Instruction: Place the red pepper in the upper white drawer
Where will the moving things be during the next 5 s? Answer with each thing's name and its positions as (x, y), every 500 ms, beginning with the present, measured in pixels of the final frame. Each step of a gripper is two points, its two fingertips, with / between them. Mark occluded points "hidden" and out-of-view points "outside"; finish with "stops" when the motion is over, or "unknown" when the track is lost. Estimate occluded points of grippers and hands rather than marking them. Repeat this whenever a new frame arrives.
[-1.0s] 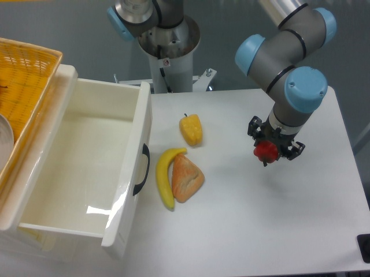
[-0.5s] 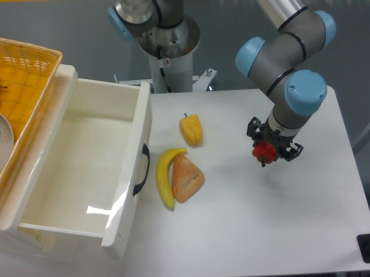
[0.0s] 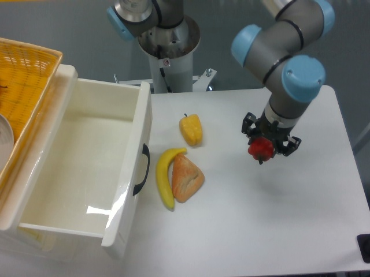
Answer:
red bell pepper: (261, 149) (237, 141) (198, 124) (159, 118) (122, 124) (100, 131) (95, 141) (90, 151) (86, 157) (84, 160) (83, 163)
gripper: (258, 153)/(258, 153) (234, 146)/(234, 146) (201, 125)/(201, 125) (149, 118)/(149, 118) (111, 128)/(111, 128) (93, 137)/(93, 137) (89, 151)/(89, 151) (89, 160)/(89, 160) (83, 163)/(83, 163) (83, 170)/(80, 165) (85, 178)/(74, 162)

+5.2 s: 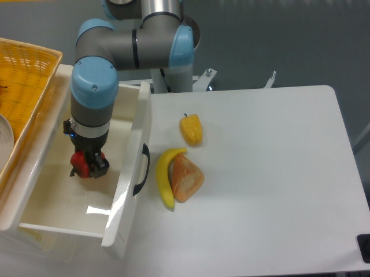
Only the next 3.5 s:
gripper: (85, 179)/(73, 160) (88, 184)/(70, 156) (97, 181)/(76, 152) (115, 170)/(88, 141) (174, 166)/(136, 145) (227, 174)/(190, 159) (260, 174)/(226, 161) (275, 168)/(246, 150)

